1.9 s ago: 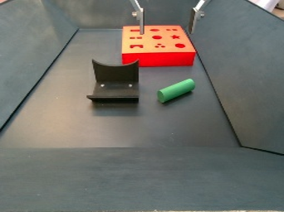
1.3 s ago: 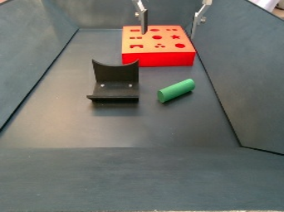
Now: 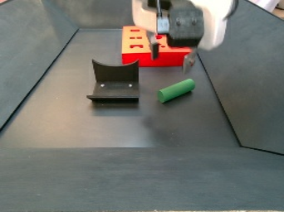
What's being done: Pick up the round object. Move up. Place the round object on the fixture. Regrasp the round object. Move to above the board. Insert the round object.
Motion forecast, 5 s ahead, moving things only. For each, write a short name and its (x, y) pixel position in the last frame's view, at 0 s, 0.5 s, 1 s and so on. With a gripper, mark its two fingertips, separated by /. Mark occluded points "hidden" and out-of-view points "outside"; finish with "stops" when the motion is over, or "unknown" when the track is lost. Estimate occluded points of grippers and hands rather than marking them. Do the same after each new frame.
green cylinder: (176, 91) (176, 91) (176, 91) (178, 93) (179, 93) (180, 89) (180, 84) (182, 74) (185, 57) (189, 33) (183, 22)
gripper: (157, 60)/(183, 72) (172, 77)/(197, 91) (178, 82)/(202, 97) (181, 86)/(195, 96) (184, 87)/(194, 93) (185, 87)/(195, 94) (184, 83)/(194, 89) (187, 69)/(198, 76) (190, 53)/(202, 59) (195, 31)/(208, 37) (187, 19)/(202, 24)

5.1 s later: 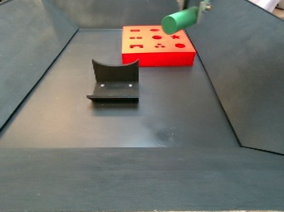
green cylinder: (181, 20) (166, 22) (151, 23) (137, 25) (124, 29) (114, 31) (115, 40) (115, 54) (114, 67) (114, 75) (114, 75)
gripper: (183, 18)/(198, 23) (162, 15)/(178, 18) (145, 14)/(161, 16) (128, 20)/(145, 22) (116, 20)/(133, 21) (105, 19)/(122, 20) (108, 33)/(124, 33) (108, 59)/(122, 59) (107, 65)/(121, 65) (97, 59)/(129, 59) (92, 34)/(127, 35)

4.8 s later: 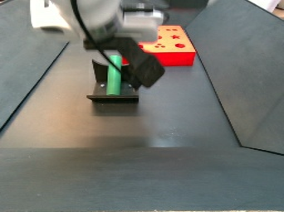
gripper: (94, 44)/(128, 45) (90, 21)/(127, 22) (93, 5)/(129, 4) (93, 8)/(129, 5) (92, 10)/(130, 6) (93, 9)/(132, 6) (93, 6)/(132, 5) (92, 6)/(132, 4) (98, 36)/(135, 33) (101, 59)/(134, 56) (101, 72)/(133, 70)

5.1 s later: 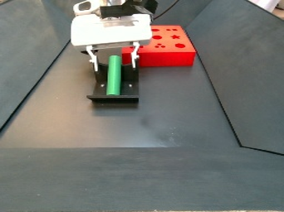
green cylinder: (114, 75) (116, 75) (109, 51) (102, 27) (95, 5) hidden hidden hidden hidden hidden hidden
gripper: (101, 72)/(133, 70) (110, 71)/(124, 70) (103, 48)/(119, 48) (94, 19)/(111, 19) outside outside outside outside outside outside outside

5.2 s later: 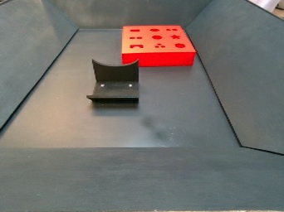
green cylinder: hidden hidden (155, 1) (155, 4) (155, 10) (156, 15) (159, 20) (158, 19) (158, 19) (158, 21) (158, 23)
gripper: outside outside outside outside (148, 4)/(160, 5) (150, 11)/(161, 12) (153, 15)/(164, 16) (152, 13)/(163, 14) (152, 14)/(163, 15) (153, 16)/(164, 17) (153, 18)/(164, 18)

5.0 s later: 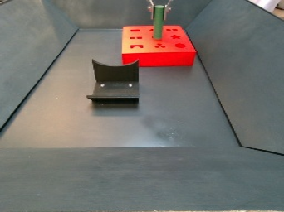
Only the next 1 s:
green cylinder: (158, 23) (158, 29) (157, 35)
gripper: (153, 18)/(164, 18) (152, 25)/(162, 26) (151, 31)/(162, 32)

